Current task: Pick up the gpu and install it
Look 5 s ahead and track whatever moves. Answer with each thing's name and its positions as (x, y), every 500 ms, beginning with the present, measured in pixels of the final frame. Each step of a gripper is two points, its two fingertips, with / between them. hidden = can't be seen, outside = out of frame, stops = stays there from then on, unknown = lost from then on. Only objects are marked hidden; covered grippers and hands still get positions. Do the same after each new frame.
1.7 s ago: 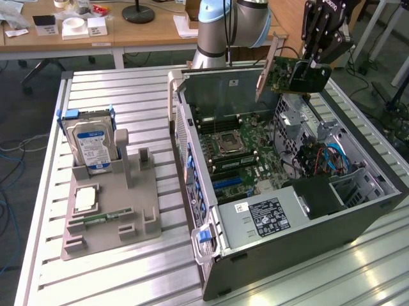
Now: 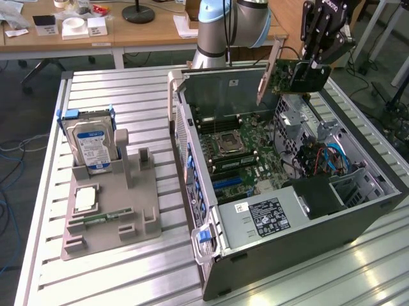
green graphics card: (293, 75) (293, 77) (292, 79) (291, 81) (290, 83) (289, 85) (288, 87) stops
black robot gripper: (305, 75)/(302, 69) (304, 77)/(302, 71) (304, 79)/(301, 73) (303, 81)/(300, 75) (302, 83)/(299, 78) (301, 86)/(298, 80) (300, 88)/(297, 82) stops

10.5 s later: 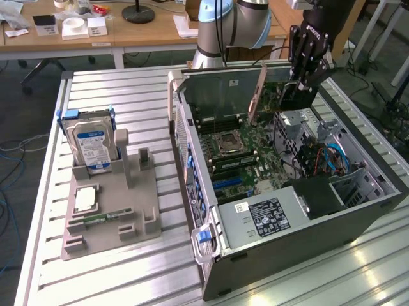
green graphics card: (282, 96) (280, 98) (278, 100) (277, 101) (276, 102) (275, 103) (274, 105) (273, 107) stops
black robot gripper: (294, 96)/(291, 91) (292, 99)/(289, 93) (290, 101)/(287, 95) (289, 102)/(286, 96) (288, 103)/(286, 98) (288, 104)/(285, 98) (286, 106)/(284, 100) (285, 109)/(283, 103) stops

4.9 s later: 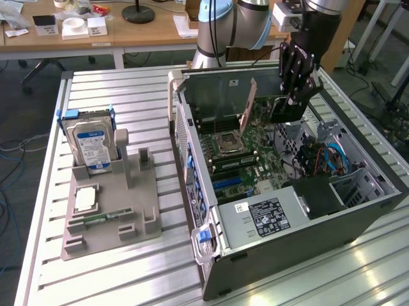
green graphics card: (272, 109) (270, 109) (268, 110) (266, 110) (264, 110) (262, 110) stops
black robot gripper: (284, 110)/(282, 105) (282, 111)/(280, 105) (280, 111)/(278, 105) (278, 111)/(276, 105) (276, 112)/(273, 106) (274, 112)/(272, 106) stops

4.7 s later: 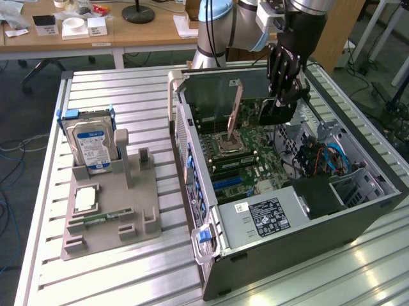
green graphics card: (260, 111) (260, 111) (260, 112) (259, 114) (258, 116) (258, 118) (257, 122) (256, 124) stops
black robot gripper: (272, 112)/(270, 106) (272, 113)/(270, 107) (272, 114)/(269, 108) (271, 116)/(269, 110) (271, 117)/(268, 112) (270, 120)/(267, 114) (269, 124)/(266, 118) (268, 126)/(265, 120) stops

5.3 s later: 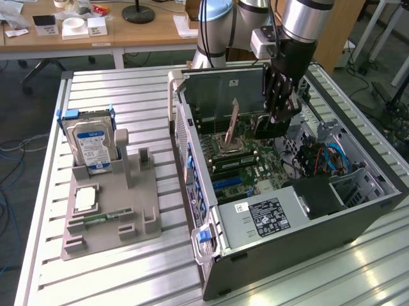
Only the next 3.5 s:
green graphics card: (256, 126) (255, 128) (254, 130) (252, 132) (250, 135) (247, 137) (246, 139) (245, 141)
black robot gripper: (267, 128)/(265, 122) (266, 130)/(264, 124) (265, 132)/(263, 126) (264, 134)/(261, 128) (262, 137)/(259, 131) (260, 138)/(257, 132) (259, 140)/(256, 134) (258, 142)/(256, 137)

